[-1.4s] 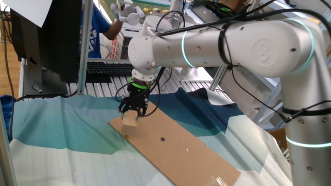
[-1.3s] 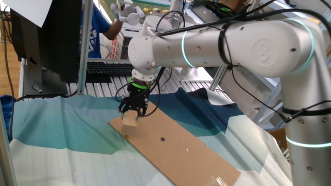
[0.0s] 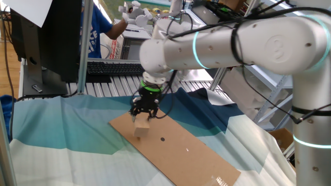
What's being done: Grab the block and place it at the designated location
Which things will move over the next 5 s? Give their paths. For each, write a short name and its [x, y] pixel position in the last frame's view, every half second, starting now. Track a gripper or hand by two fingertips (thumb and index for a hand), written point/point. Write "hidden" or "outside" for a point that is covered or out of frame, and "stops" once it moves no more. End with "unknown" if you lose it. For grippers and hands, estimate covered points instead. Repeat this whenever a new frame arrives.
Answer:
wooden block: [142, 127] [147, 126] [150, 127] [154, 128] [157, 130] [160, 132] stops
robot gripper: [133, 121]/[149, 122] [139, 121]/[154, 121] [142, 122]/[157, 121] [146, 123]/[160, 122] [150, 125]/[164, 123] [153, 127]/[167, 125] [155, 127]/[168, 125] [156, 127]/[170, 125] [156, 128]/[170, 126] [155, 128]/[170, 126] [153, 126]/[172, 126]
human hand on the right: [126, 14]/[131, 10] [130, 15]/[135, 10] [132, 15]/[137, 11] [135, 16]/[139, 12] [137, 18]/[142, 13] [139, 19]/[144, 15] stops

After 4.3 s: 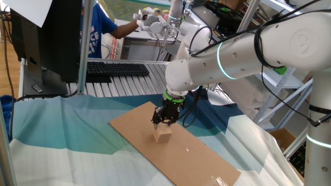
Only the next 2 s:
robot gripper: [156, 129]/[169, 127] [153, 127]/[171, 126] [153, 124]/[171, 124] [152, 119]/[170, 121] [154, 118]/[169, 120]
human hand on the left: outside outside outside [111, 49]/[111, 54] [125, 60]/[128, 66]
human hand on the right: [141, 21]/[145, 17] [141, 20]/[145, 16] [141, 15]/[145, 10] [140, 9]/[144, 5] [140, 9]/[144, 4]

